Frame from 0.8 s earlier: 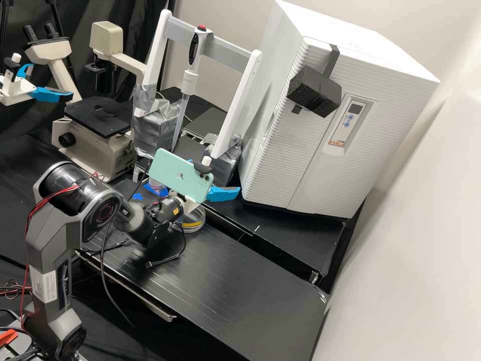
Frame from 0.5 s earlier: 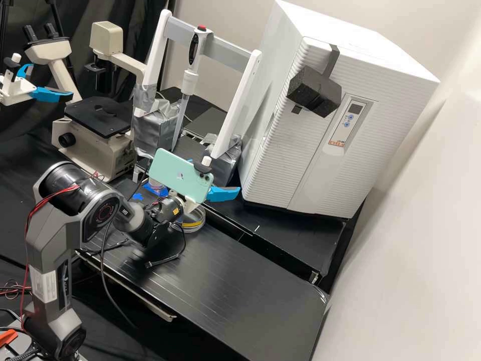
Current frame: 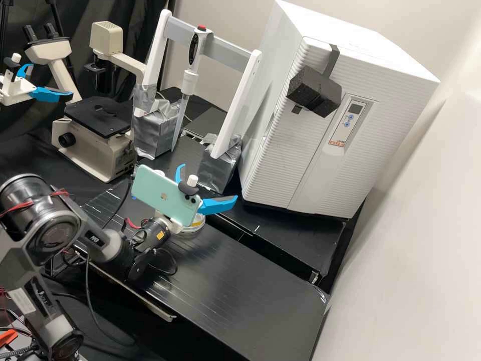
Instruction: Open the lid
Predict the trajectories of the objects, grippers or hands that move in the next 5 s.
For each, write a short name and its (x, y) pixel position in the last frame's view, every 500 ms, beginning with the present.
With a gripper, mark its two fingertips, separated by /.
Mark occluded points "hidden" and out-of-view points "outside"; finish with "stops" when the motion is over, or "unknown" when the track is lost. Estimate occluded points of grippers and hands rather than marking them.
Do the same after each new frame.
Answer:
clear petri dish lid with blue tape: (187, 213) (187, 213) (187, 213) (187, 213) (187, 213) (187, 213) (187, 212) (191, 210) (210, 219) (226, 234) (226, 236)
robot's right gripper: (240, 201)/(203, 176) (224, 225)/(186, 201) (223, 227)/(185, 203) (221, 227)/(183, 204) (215, 221)/(188, 205) (215, 222)/(189, 206) (215, 223)/(189, 206) (213, 214)/(185, 198) (247, 239)/(223, 214) (251, 256)/(230, 229) (250, 254)/(227, 229)

